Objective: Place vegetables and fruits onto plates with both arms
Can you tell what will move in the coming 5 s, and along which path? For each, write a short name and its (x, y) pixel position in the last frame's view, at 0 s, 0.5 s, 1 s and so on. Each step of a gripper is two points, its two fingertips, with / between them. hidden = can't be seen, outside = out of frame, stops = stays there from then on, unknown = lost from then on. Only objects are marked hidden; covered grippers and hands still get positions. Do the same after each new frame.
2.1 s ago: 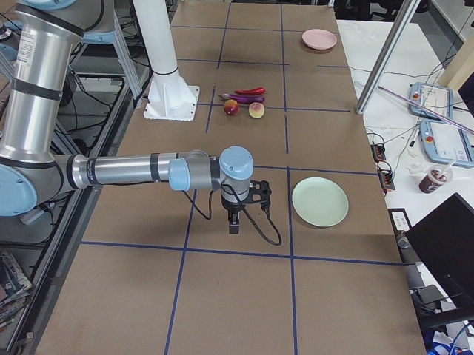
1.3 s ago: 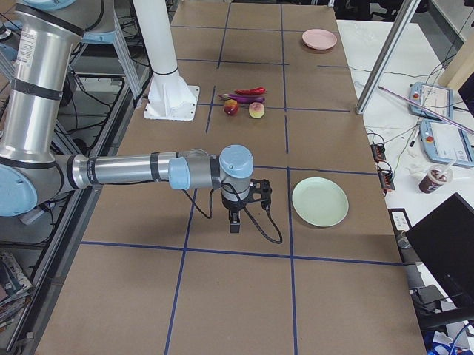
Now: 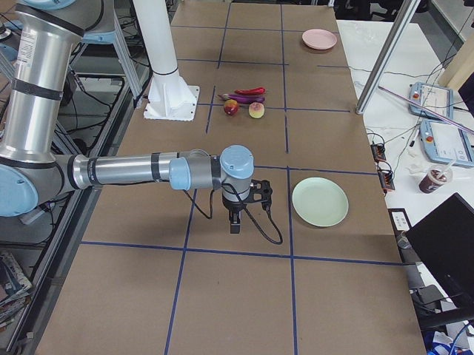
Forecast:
yellow-pink peach: (256, 110) hidden hidden hidden hidden (256, 110) (256, 110) (268, 116) (283, 124) (299, 152) (316, 186)
robot's left gripper: outside outside outside outside outside outside outside outside (266, 6)/(262, 12) (268, 37)/(266, 41) (256, 70)/(255, 76)
robot's right gripper: (234, 205)/(235, 229) (239, 199)/(240, 223) (260, 158)/(260, 179) (263, 115)/(260, 132) (261, 92)/(255, 106) (262, 95)/(256, 107) (258, 104)/(253, 114) (261, 106)/(256, 114) (281, 115)/(277, 125) (308, 150)/(306, 160) (322, 187)/(321, 198)

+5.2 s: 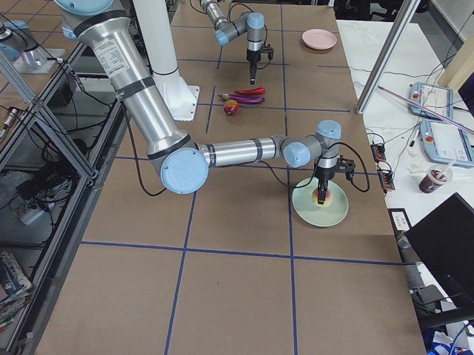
round red fruit: (231, 107) hidden hidden hidden hidden (231, 107) (231, 107) (231, 107) (233, 105) (235, 103) (261, 121)
red chili pepper: (250, 91) (258, 85) (268, 77) (279, 69) (297, 51) (315, 34) (319, 35) (323, 38) stops
robot's left gripper: (253, 77)/(252, 84) (253, 87)/(252, 97) (257, 91)/(257, 94) (283, 69)/(283, 72) (306, 42)/(306, 45) (317, 33)/(317, 36) (323, 22)/(324, 26) (326, 13)/(329, 25) (328, 15)/(331, 27) (323, 29)/(328, 37) (309, 52)/(315, 57)
robot's right gripper: (322, 191)/(321, 203) (318, 177)/(317, 194) (310, 158)/(307, 176) (278, 121)/(273, 136) (246, 100)/(239, 114) (231, 95)/(223, 107) (231, 96)/(223, 108) (236, 97)/(229, 108) (238, 99)/(231, 109) (240, 98)/(233, 107) (256, 98)/(249, 107)

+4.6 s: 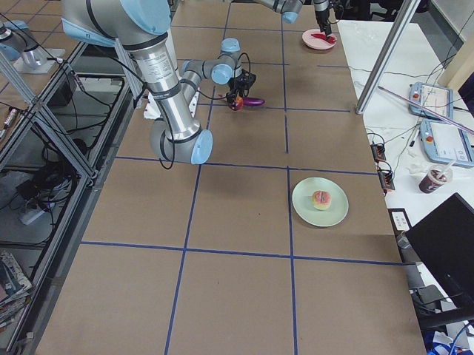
yellow-pink peach: (321, 200) (321, 200) (321, 200) (321, 200) (321, 202) (320, 206) (318, 209) (317, 213) stops
round red fruit: (236, 103) (265, 124) (295, 145) (317, 165) (323, 183) (323, 186) stops
purple eggplant: (243, 99) (243, 99) (243, 99) (243, 99) (243, 99) (243, 99) (243, 100) (244, 100) (245, 100) (279, 69) (313, 38)
robot's left gripper: (322, 32)/(327, 39) (306, 55)/(311, 61) (281, 76)/(283, 80) (269, 84)/(270, 89) (263, 88)/(263, 93) (252, 91)/(250, 98) (243, 93)/(240, 102) (241, 95)/(237, 104) (240, 99)/(238, 103) (271, 79)/(271, 82) (305, 42)/(307, 45)
robot's right gripper: (241, 98)/(234, 106) (261, 99)/(254, 108) (300, 126)/(293, 135) (326, 160)/(320, 171) (330, 176)/(325, 187) (327, 179)/(322, 190) (327, 173)/(321, 187) (327, 159)/(321, 174) (325, 154)/(319, 170) (310, 129)/(303, 145) (292, 117)/(285, 133)

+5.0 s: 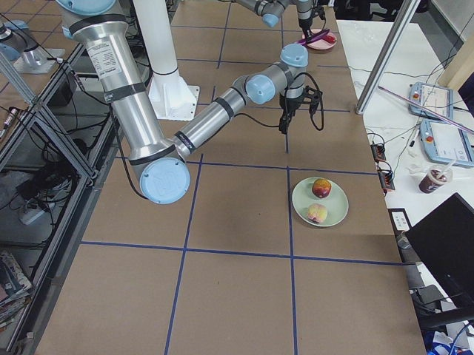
purple eggplant: (314, 37) (318, 38) (322, 39) (326, 40) stops
robot's left gripper: (306, 41)/(307, 44) (321, 30)/(322, 33) (323, 27)/(324, 32) (322, 27)/(323, 37) (311, 25)/(313, 32) (307, 7)/(307, 14) outside/(286, 1) outside outside outside outside
robot's right gripper: (292, 117)/(285, 133) (286, 116)/(279, 133) (285, 116)/(278, 133) (286, 117)/(278, 134) (289, 129)/(284, 147) (288, 159)/(286, 179) (271, 187)/(270, 209) (251, 201)/(249, 225) (245, 206)/(242, 230) (241, 208)/(239, 233) (241, 209)/(240, 234)

